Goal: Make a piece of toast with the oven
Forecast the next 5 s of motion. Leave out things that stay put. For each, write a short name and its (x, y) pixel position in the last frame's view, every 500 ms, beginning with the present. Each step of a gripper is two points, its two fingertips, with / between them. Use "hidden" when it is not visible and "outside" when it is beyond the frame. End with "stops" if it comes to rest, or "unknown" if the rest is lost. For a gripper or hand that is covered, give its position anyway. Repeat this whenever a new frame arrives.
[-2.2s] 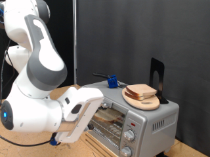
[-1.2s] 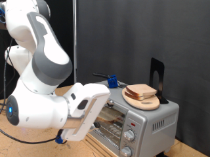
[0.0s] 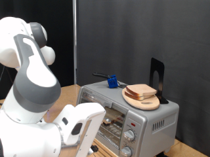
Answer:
gripper: (107, 126)/(98, 145) (109, 123)/(101, 142) (109, 129)/(102, 146) (115, 142)/outside (121, 143)/outside (119, 150)/outside (114, 151)/outside (108, 155)/outside (107, 156)/outside (112, 153)/outside (118, 148)/outside

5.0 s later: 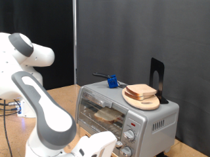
gripper: (118, 148)/outside (126, 147)/outside (127, 148)/outside (126, 149)/outside (124, 153)/(123, 154) (125, 154)/(125, 154) (123, 154)/(123, 154) (123, 155)/(123, 155) (124, 151)/outside (124, 143)/outside (124, 145)/outside

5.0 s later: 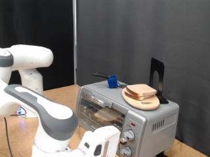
gripper: (124, 145)/outside (127, 146)/outside (128, 145)/outside (128, 145)/outside (128, 147)/outside (127, 150)/(126, 155) (127, 150)/(126, 155) (128, 151)/(125, 155) (129, 153)/(125, 156) (130, 152)/outside (128, 151)/(127, 156)

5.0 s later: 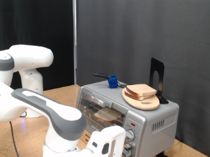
gripper: (128, 151)/(127, 156) (118, 151)/(117, 156) (118, 155)/outside outside (124, 149)/outside (124, 146)/outside (128, 147)/outside (127, 148)/outside (127, 150)/(125, 154) (126, 150)/(125, 154) (124, 150)/(122, 156)

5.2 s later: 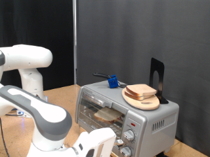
gripper: (120, 148)/outside (119, 145)/outside (125, 145)/outside (126, 147)/outside (125, 148)/outside (123, 153)/(123, 154) (124, 154)/(124, 154) (127, 156)/(127, 156) (127, 156)/(127, 156) outside outside

